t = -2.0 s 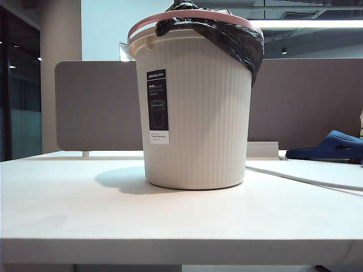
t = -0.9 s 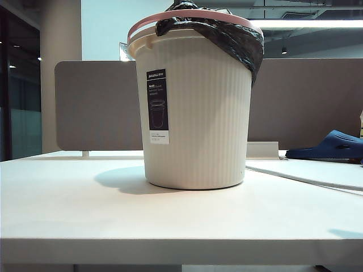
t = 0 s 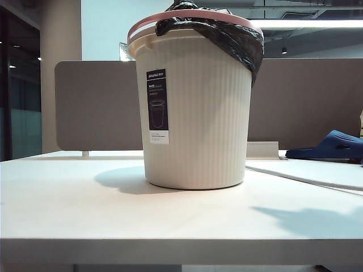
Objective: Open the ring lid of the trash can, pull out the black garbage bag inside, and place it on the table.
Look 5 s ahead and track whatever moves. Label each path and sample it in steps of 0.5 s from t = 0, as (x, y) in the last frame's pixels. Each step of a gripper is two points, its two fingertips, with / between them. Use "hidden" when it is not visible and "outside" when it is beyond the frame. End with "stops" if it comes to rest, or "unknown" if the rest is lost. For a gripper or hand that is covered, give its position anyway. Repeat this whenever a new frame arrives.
pink ring lid: (195, 32) (195, 32) (195, 32) (195, 32) (195, 30) (196, 26) (197, 19) (198, 14) (199, 11) (200, 8) (200, 8)
robot's left gripper: outside (142, 1)/outside (139, 11)/outside (146, 25)/outside (144, 14)/outside (141, 6)/outside (149, 3)/outside outside outside outside outside

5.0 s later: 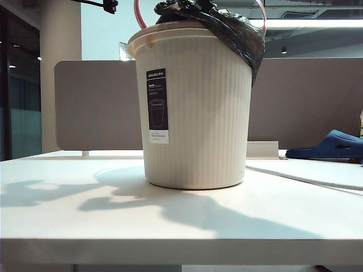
pink ring lid: (200, 8) (202, 6) (206, 2) (213, 1) (218, 3) (223, 7) (230, 15) (245, 35) stops
robot's left gripper: outside outside outside outside outside outside outside outside outside (158, 5)/outside outside

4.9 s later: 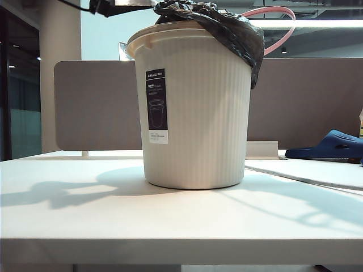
black garbage bag: (203, 71) (203, 71) (203, 71) (204, 68) (204, 65) (204, 61) (206, 62) (206, 62) (206, 61) stops
robot's left gripper: outside (161, 5)/outside (173, 17)/outside outside outside outside outside outside stops
robot's right gripper: outside outside/(252, 2) outside outside outside (262, 23)/(275, 57) (266, 40)/(259, 75) (264, 36)/(256, 75) (256, 22)/(246, 66) (260, 15)/(252, 49) (254, 17)/(252, 27)

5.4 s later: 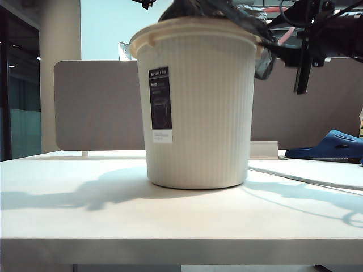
pink ring lid: (247, 36) (245, 36) (245, 36) (245, 36) (245, 36) (268, 26) (278, 22) (277, 20) (279, 20) stops
black garbage bag: (209, 59) (209, 60) (210, 60) (210, 58) (207, 54) (202, 45) (197, 39) (189, 29) (184, 21) (182, 12) (181, 3)
beige ribbed trash can: (197, 101) (196, 103) (196, 103) (196, 103) (196, 103) (195, 100) (191, 98) (187, 96) stops
robot's right gripper: (255, 28)/(253, 40) (260, 32)/(258, 48) (268, 27)/(266, 42) (268, 29)/(268, 29) outside outside outside outside outside outside outside

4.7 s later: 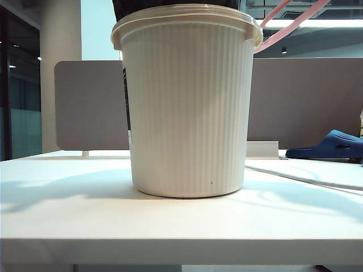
black garbage bag: (181, 8) (181, 0) (181, 0) (174, 0) (167, 0) (153, 0) (139, 0) hidden hidden (13, 0) (22, 0)

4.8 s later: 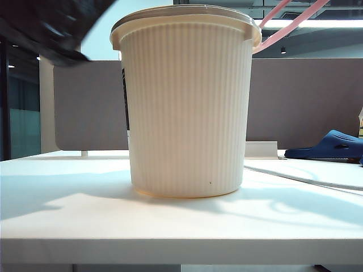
black garbage bag: (31, 0) (10, 0) (19, 22) (51, 47) (57, 63) (51, 79) (54, 91) (56, 96) (60, 103) (62, 106) (64, 108)
robot's left gripper: outside outside outside outside outside outside outside outside (101, 23)/(102, 23) (111, 37)/(112, 37) (114, 46)/(115, 45)
robot's right gripper: outside outside outside outside outside outside outside outside outside outside/(239, 8) outside/(246, 31)

